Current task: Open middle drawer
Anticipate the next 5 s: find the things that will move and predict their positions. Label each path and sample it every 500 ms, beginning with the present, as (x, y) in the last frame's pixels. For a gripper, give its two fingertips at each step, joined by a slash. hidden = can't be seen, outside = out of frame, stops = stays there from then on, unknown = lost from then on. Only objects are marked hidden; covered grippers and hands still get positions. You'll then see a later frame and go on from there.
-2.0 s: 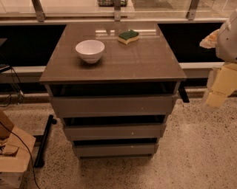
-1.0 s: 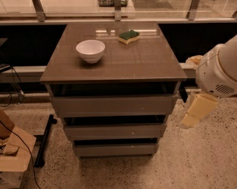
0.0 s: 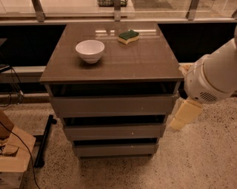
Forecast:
robot gripper: (179, 68)/(168, 129) (178, 85)/(166, 140) (172, 101)/(161, 148) (167, 106)/(156, 150) (160, 111)/(148, 154) (161, 117)/(146, 157) (157, 120)/(143, 155) (154, 122)/(139, 154) (154, 123)/(137, 155) (154, 123)/(134, 152) (152, 121)/(132, 148)

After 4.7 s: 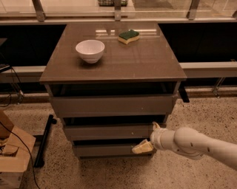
gray middle drawer: (114, 130) (114, 130) (114, 130) (114, 131) (114, 132) (114, 134) (114, 134) (114, 134) (115, 134) (115, 135) (114, 136)
robot gripper: (153, 123)/(133, 151) (151, 120)/(131, 147) (149, 118)/(130, 144) (147, 120)/(134, 141) (146, 123)/(137, 138) (143, 126)/(138, 136) (143, 127)/(138, 136) (146, 125)/(136, 145) (149, 124)/(135, 154) (147, 126)/(137, 149) (145, 130)/(140, 141)

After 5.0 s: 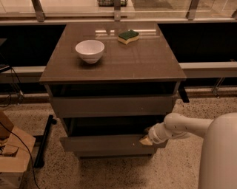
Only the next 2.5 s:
robot gripper: (145, 130)/(140, 141) (144, 134)/(139, 146) (143, 133)/(137, 148) (146, 129)/(139, 159) (146, 135)/(142, 164) (147, 139)/(144, 165)

